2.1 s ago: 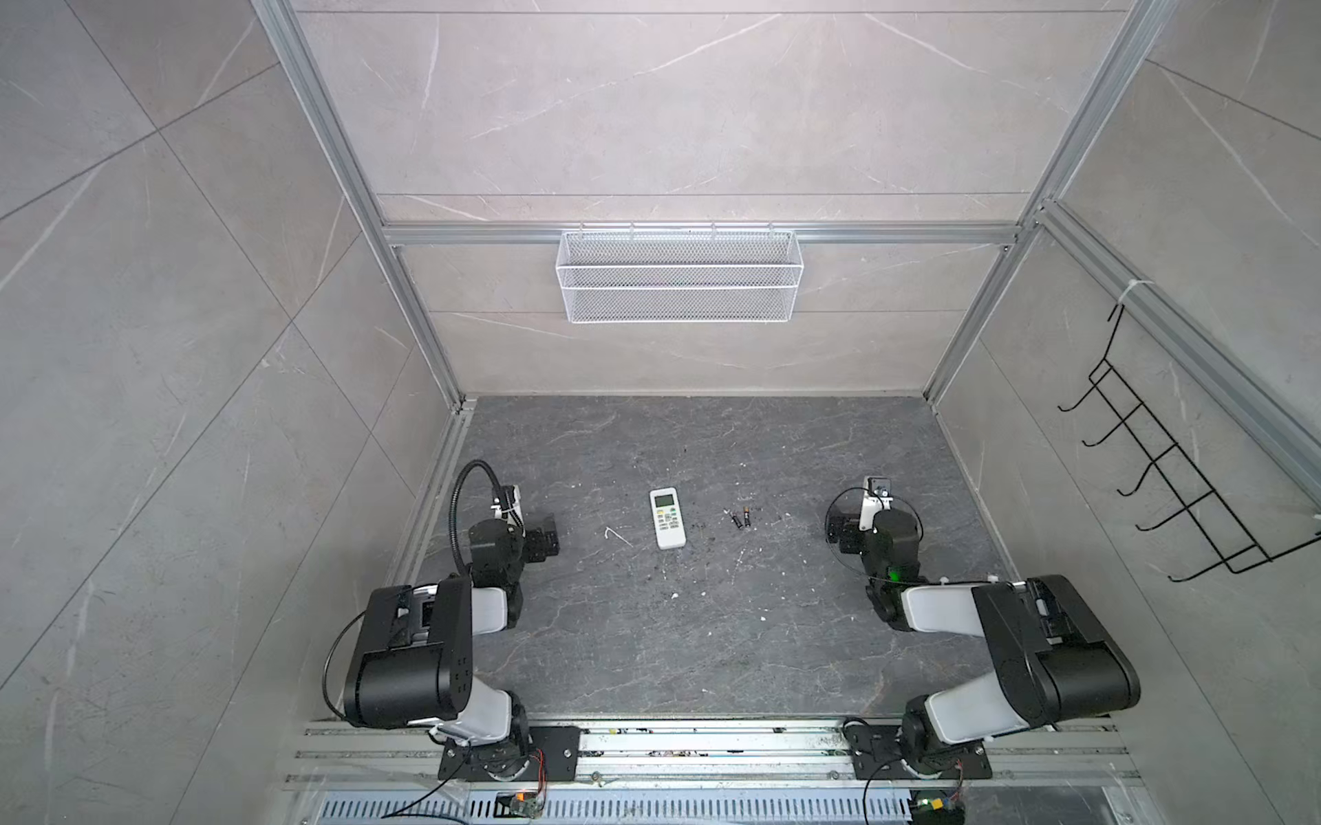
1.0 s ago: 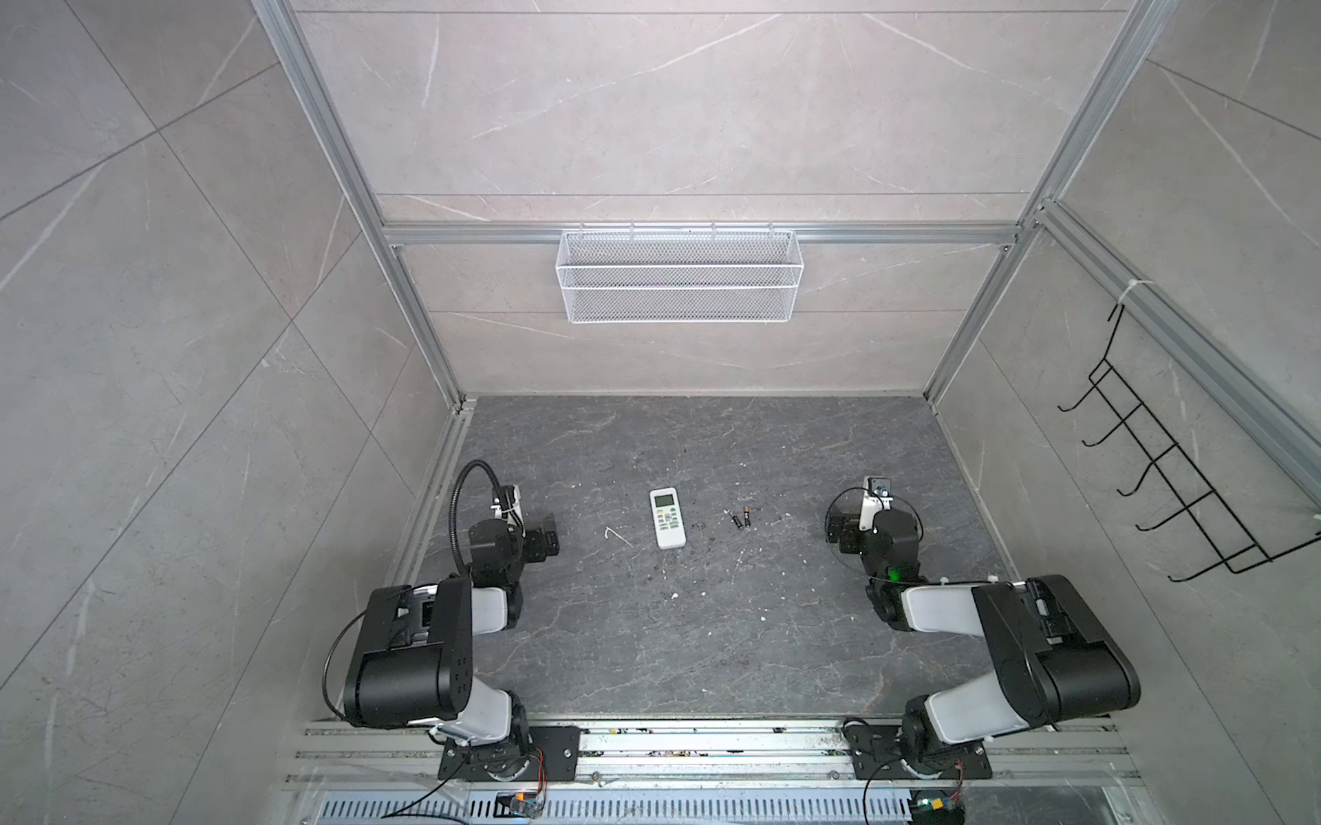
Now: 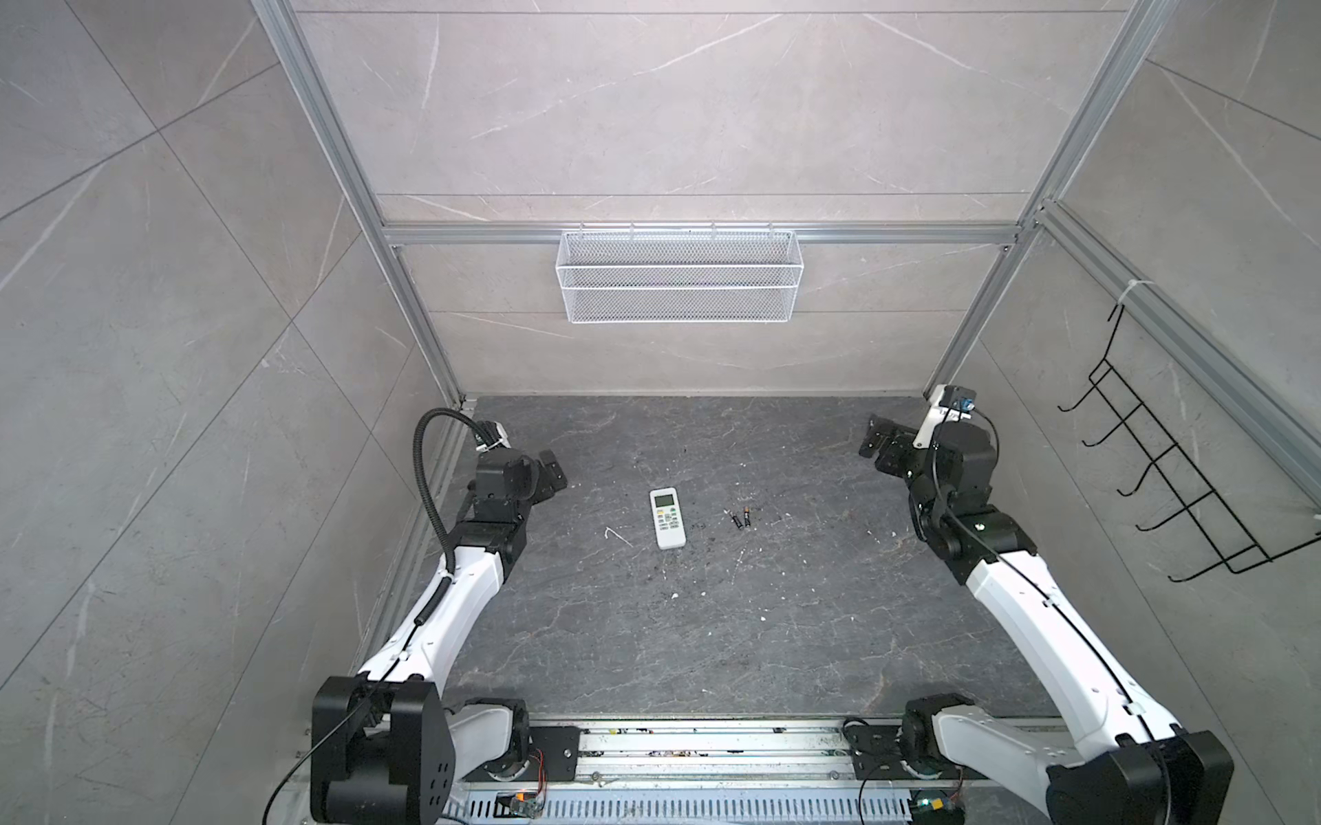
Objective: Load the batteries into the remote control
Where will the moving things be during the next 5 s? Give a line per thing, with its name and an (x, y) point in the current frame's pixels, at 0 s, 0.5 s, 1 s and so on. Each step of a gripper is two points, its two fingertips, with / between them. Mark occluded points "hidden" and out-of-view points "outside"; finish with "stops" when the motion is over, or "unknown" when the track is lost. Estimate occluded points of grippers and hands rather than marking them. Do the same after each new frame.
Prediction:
robot's left gripper: (501, 477)/(551, 456) (504, 532)/(548, 502) (573, 540)/(613, 515) (598, 533)/(637, 511) (640, 512)/(683, 500) (641, 522)/(682, 517) (646, 524)/(679, 519) (642, 517)/(682, 508) (649, 511)/(673, 504) (683, 508)/(705, 498) (681, 494)/(695, 480)
robot's right gripper: (872, 416)/(928, 433) (868, 457)/(919, 481) (808, 491)/(852, 503) (767, 515)/(811, 518) (758, 517)/(797, 520) (753, 521)/(794, 524) (783, 515)/(826, 532) (768, 512)/(813, 522) (753, 518)/(795, 524) (728, 514)/(754, 523) (729, 498)/(745, 511)

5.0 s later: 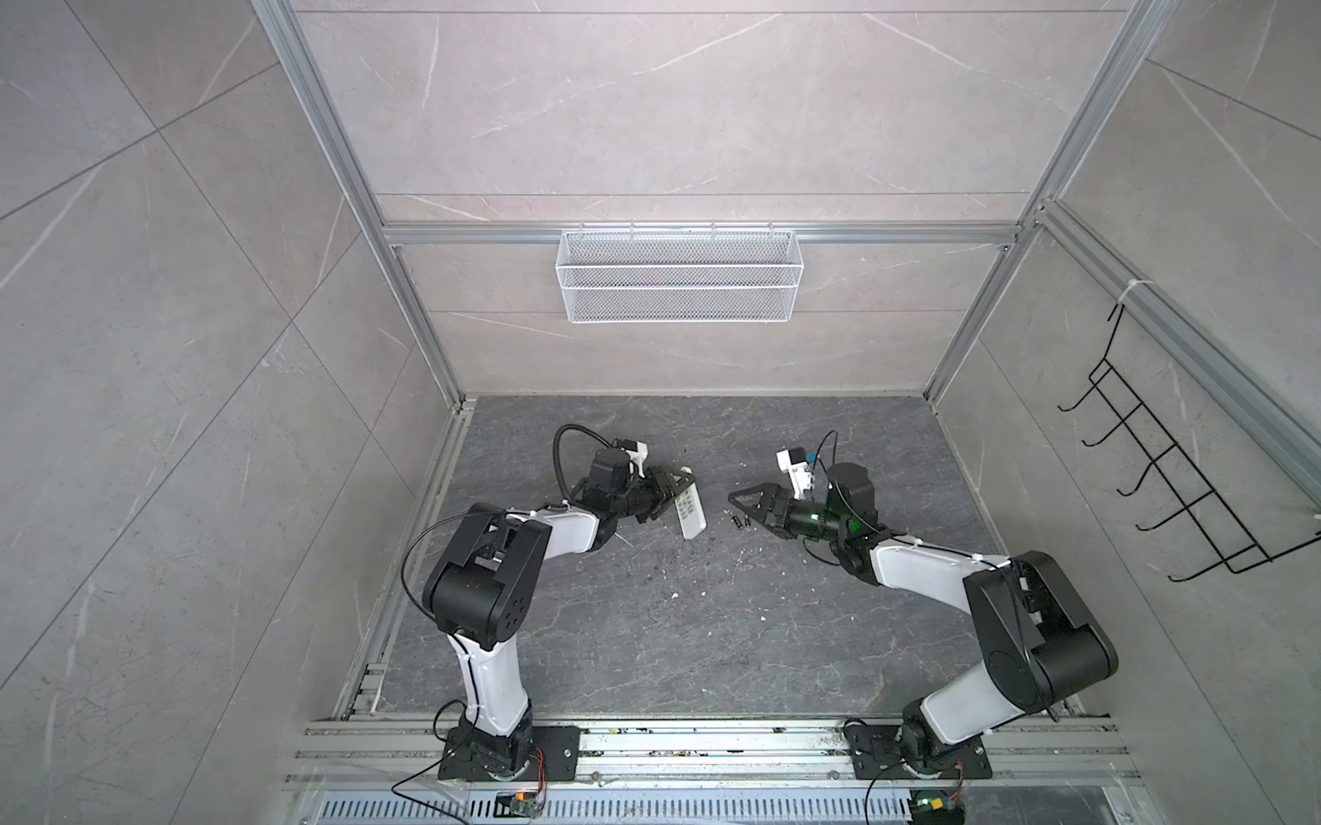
white remote control: (687, 503) (694, 483) (697, 473) (696, 474) (691, 488) (686, 507) (679, 512) (673, 514) (665, 517) (641, 521) (640, 524)
white battery cover: hidden hidden hidden (700, 499) (696, 511) (693, 527) (690, 533) (684, 534) (677, 534) (652, 536) (650, 540)
robot's left gripper: (682, 494)/(695, 480) (694, 463)/(698, 447) (697, 469)/(698, 452) (697, 466)/(698, 450) (673, 488)/(677, 459) (650, 485)/(665, 461) (666, 498)/(677, 481) (669, 496)/(674, 488) (667, 498)/(670, 493) (636, 510)/(637, 505) (634, 505)/(635, 501)
robot's right gripper: (729, 498)/(745, 511) (699, 491)/(709, 511) (696, 470)/(700, 489) (692, 471)/(694, 486) (688, 487)/(701, 496) (676, 513)/(699, 511) (668, 516)/(691, 511) (660, 519)/(683, 514) (652, 519)/(688, 511) (659, 508)/(689, 519) (654, 521)/(672, 539)

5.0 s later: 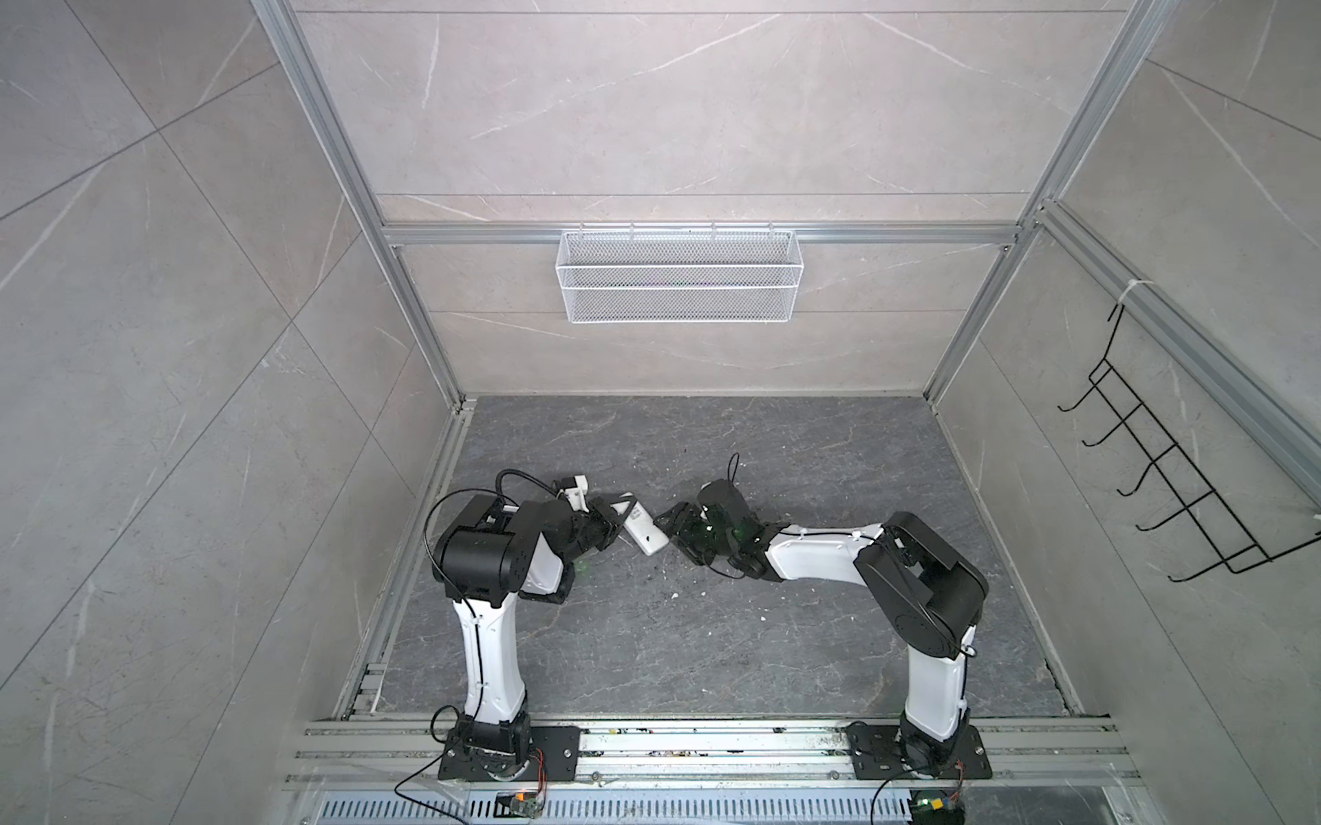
robot's left gripper: (634, 505)/(635, 501) (630, 507)/(632, 503) (626, 506)/(628, 502) (623, 506)/(625, 501) (623, 506)/(625, 501) (623, 506)/(625, 501) (617, 504)/(619, 500) (616, 508)/(618, 503) (616, 507)/(617, 503) (610, 504)/(611, 499) (612, 493)/(612, 488)
robot's right gripper: (654, 521)/(672, 539) (641, 533)/(659, 554) (641, 537)/(660, 558) (653, 542)/(673, 560) (636, 525)/(656, 546) (636, 531)/(651, 549) (639, 534)/(647, 545) (648, 542)/(656, 552) (644, 534)/(663, 555) (637, 523)/(653, 545) (630, 517)/(641, 536)

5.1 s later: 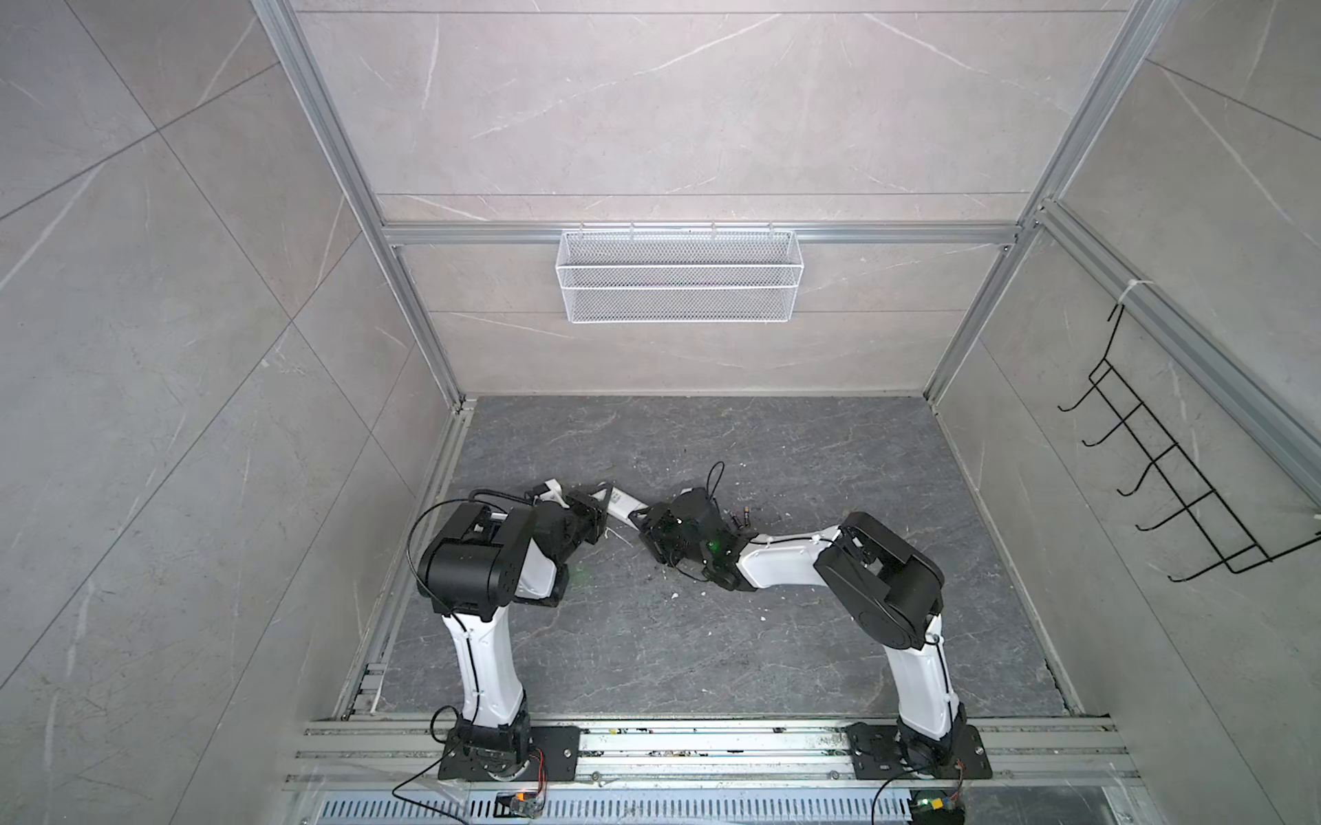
robot's right gripper: (630, 516)/(640, 534) (633, 511)/(639, 524) (643, 514)/(648, 523) (651, 519)/(657, 529) (654, 513)/(671, 536) (647, 511)/(661, 533) (652, 519)/(659, 530) (662, 525)/(668, 533) (659, 519)/(677, 541) (644, 513)/(657, 536) (645, 517)/(651, 527)

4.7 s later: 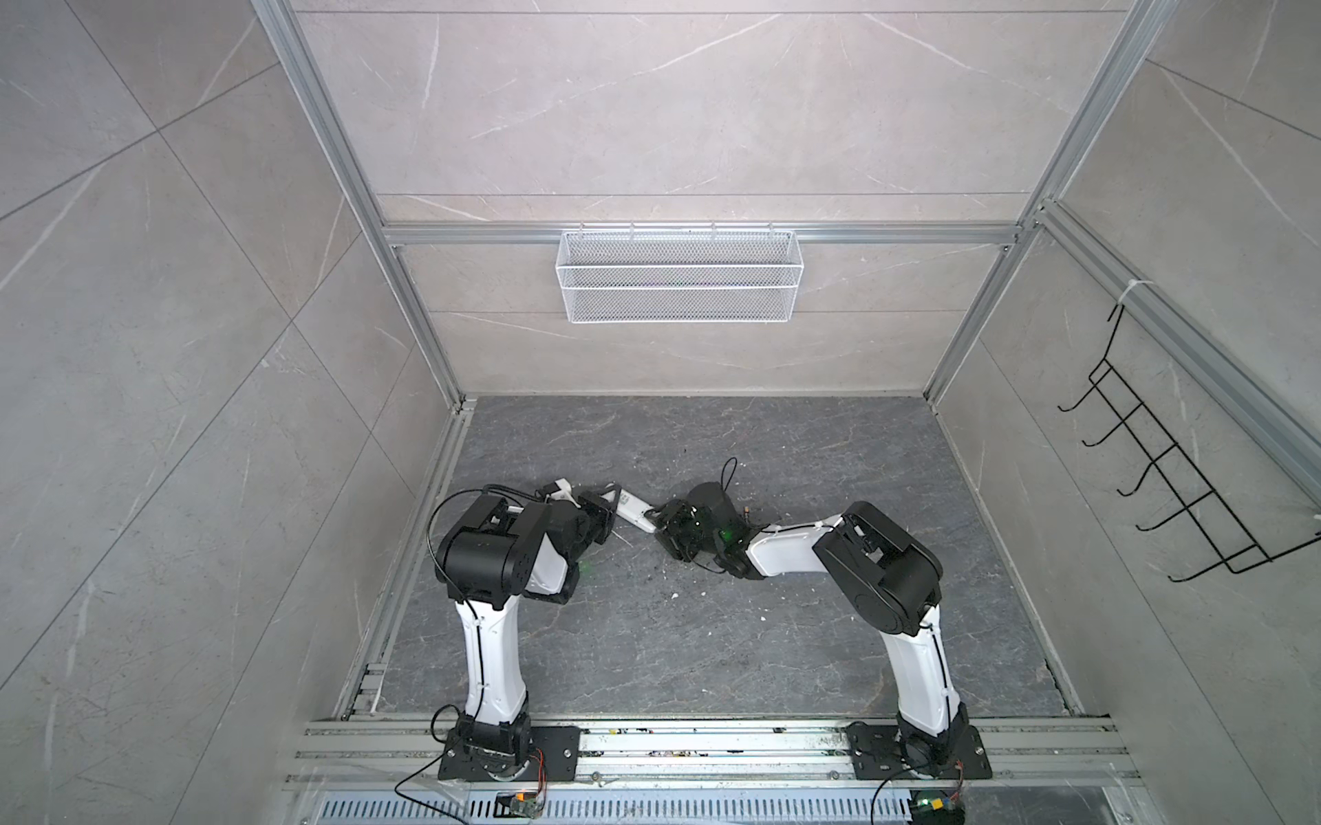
white remote control: (632, 509) (632, 509) (634, 512) (636, 510) (626, 507) (622, 498) (633, 520) (639, 518) (644, 500) (653, 479) (658, 473)
white battery cover: (648, 520) (648, 520) (651, 522) (656, 528) (668, 532) stops
robot's left gripper: (618, 493)/(619, 488) (616, 494)/(617, 489) (619, 497)/(620, 491) (623, 493)/(625, 489) (615, 489)/(618, 485) (610, 479)/(613, 475) (626, 502)/(629, 498) (632, 500)/(634, 497) (636, 478)/(637, 473) (641, 462)/(641, 457) (643, 456)/(642, 451)
robot's right gripper: (645, 515)/(655, 534) (647, 516)/(651, 524) (653, 521)/(658, 528) (659, 524)/(666, 532) (671, 529)/(679, 536) (676, 519)/(705, 531) (718, 498)/(752, 495) (696, 517)/(725, 522) (653, 495)/(673, 515) (652, 486)/(664, 504) (653, 470)/(660, 480)

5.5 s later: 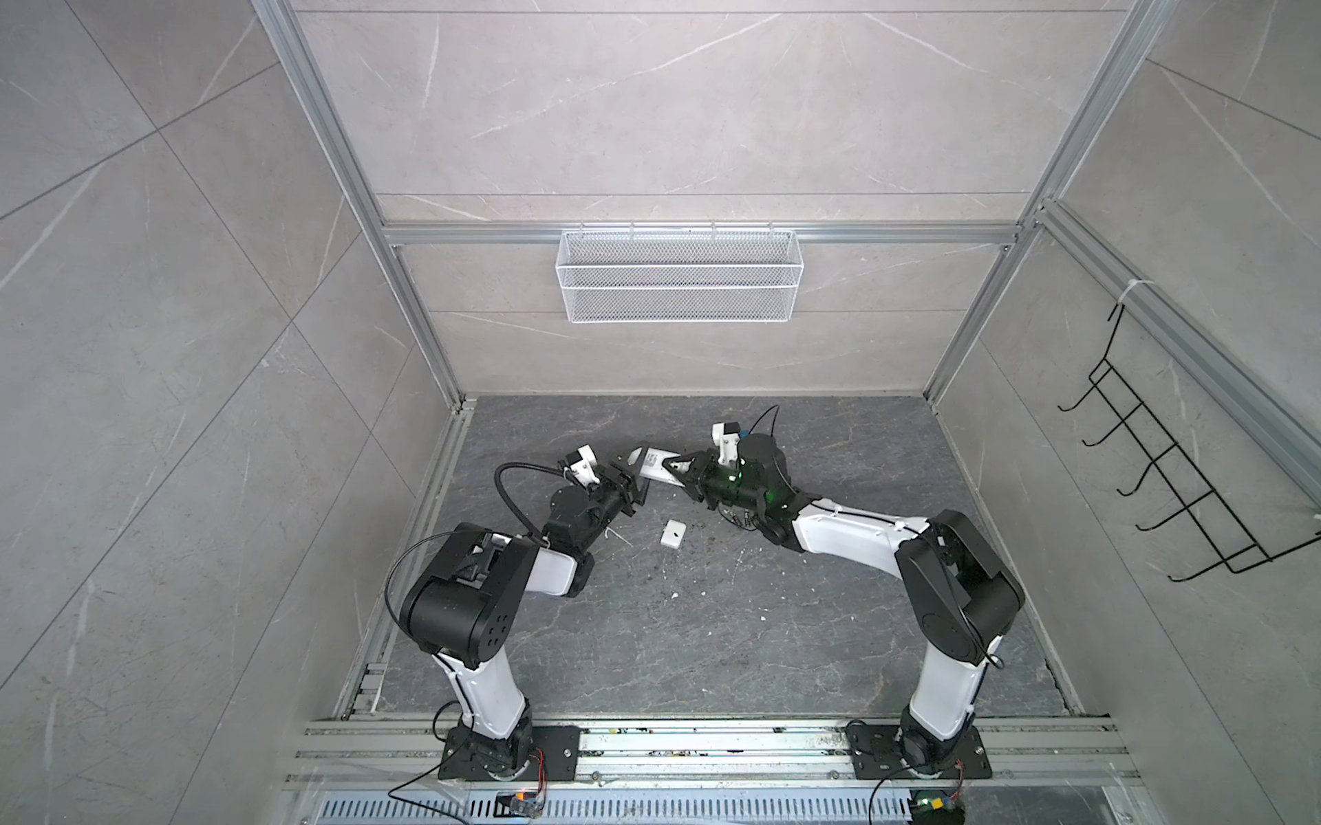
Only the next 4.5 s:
white remote control: (663, 466) (658, 464) (642, 476) (635, 493) (635, 505) stops
robot's left gripper: (650, 463)/(646, 443) (650, 454)/(648, 444) (642, 453)/(640, 447) (622, 479)/(622, 474) (631, 496)/(633, 492) stops
robot's right gripper: (663, 464)/(666, 469) (658, 461)/(660, 466) (657, 464)/(667, 482) (713, 485)/(739, 491) (732, 516)/(751, 516) (725, 515)/(739, 515) stops

